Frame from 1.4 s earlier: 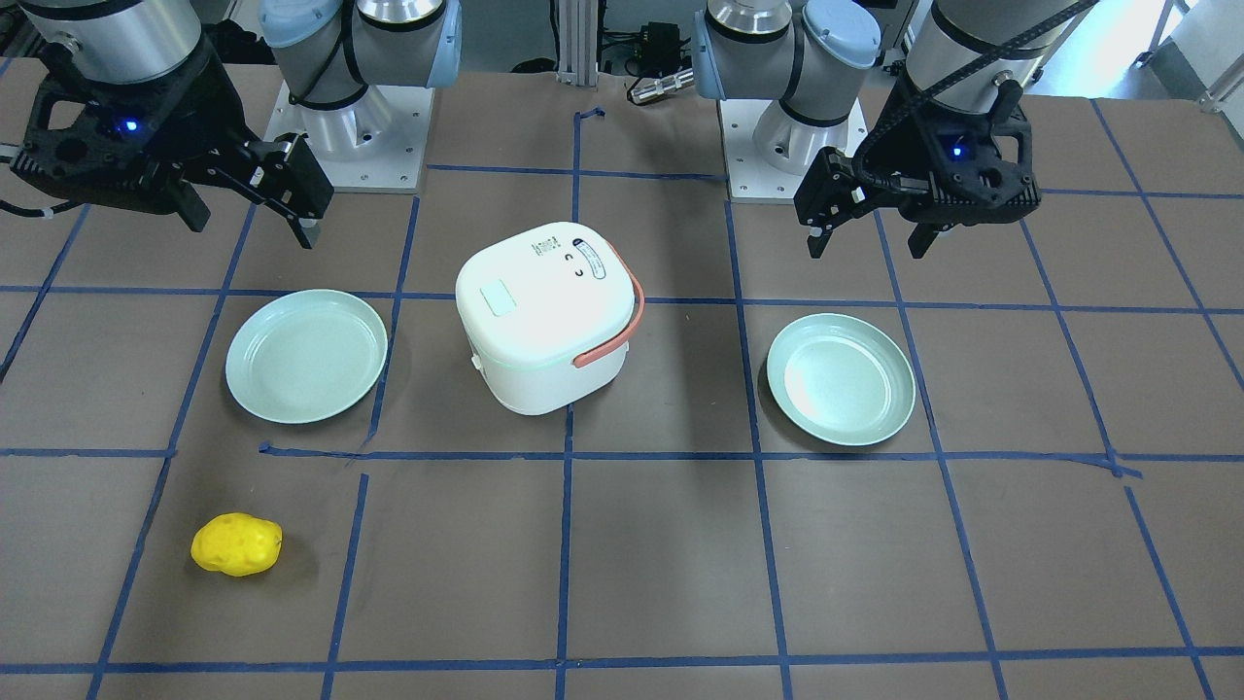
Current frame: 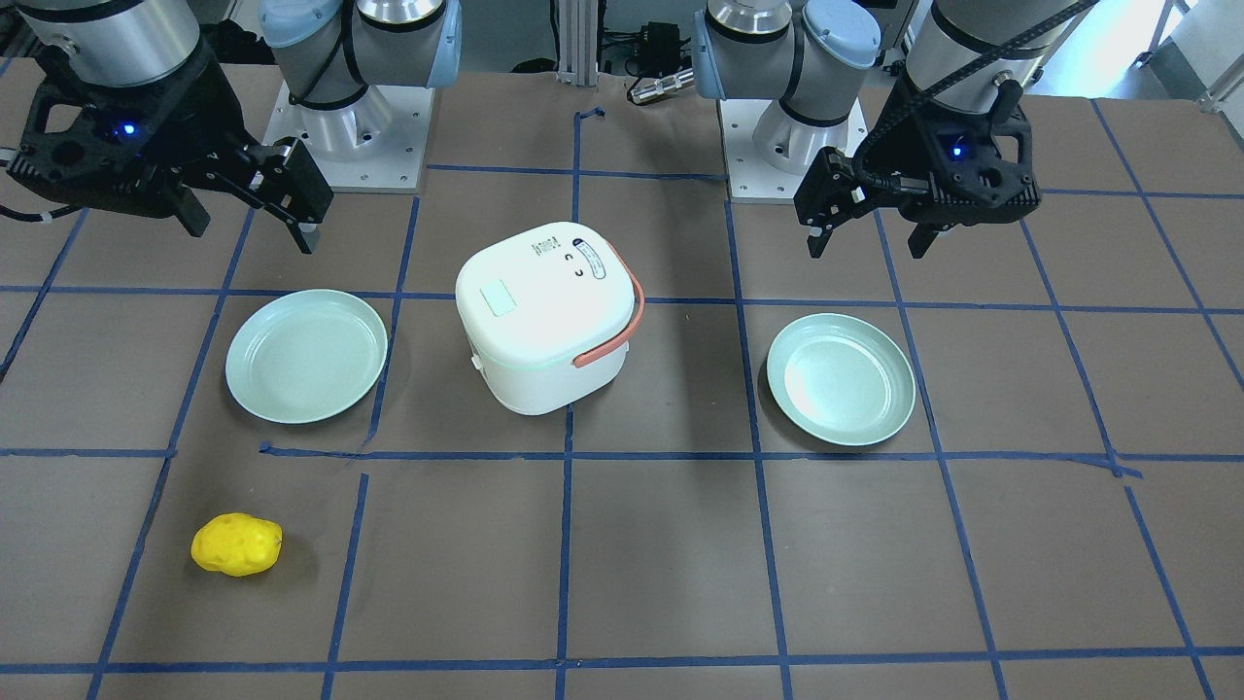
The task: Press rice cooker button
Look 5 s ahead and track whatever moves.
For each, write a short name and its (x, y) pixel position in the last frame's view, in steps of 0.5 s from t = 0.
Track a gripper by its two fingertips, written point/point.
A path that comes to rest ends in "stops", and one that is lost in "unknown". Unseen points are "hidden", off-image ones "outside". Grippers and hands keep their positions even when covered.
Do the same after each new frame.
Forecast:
robot's right gripper: (308, 246)/(207, 229) (307, 246)/(207, 228) (317, 251)/(227, 235) (347, 251)/(313, 246) (401, 248)/(401, 248) (456, 280)/(456, 280) (479, 293)/(479, 293) (485, 294)/(485, 294) stops

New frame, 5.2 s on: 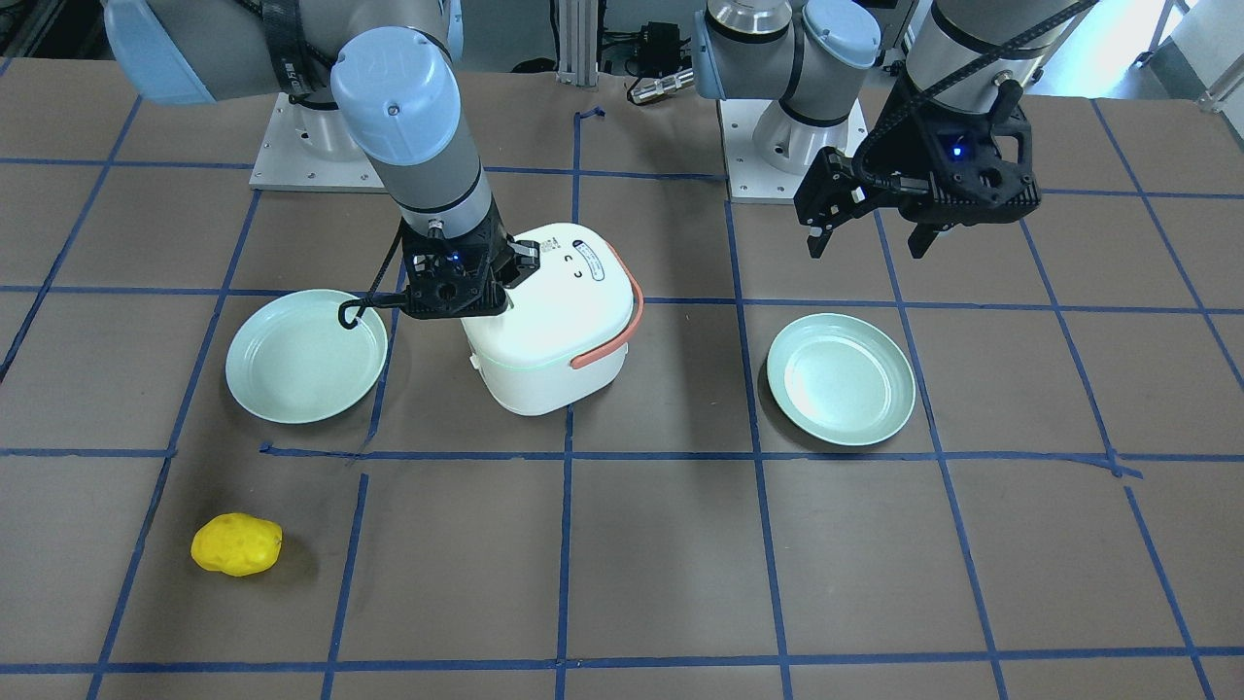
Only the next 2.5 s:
white rice cooker lid: (546, 286) (550, 282) (578, 248) (608, 210) stops
robot's right gripper: (490, 300)/(490, 300) (490, 301)/(488, 301) (486, 304)/(406, 293) (389, 300)/(290, 281) (318, 277)/(215, 257) (315, 264)/(212, 245)

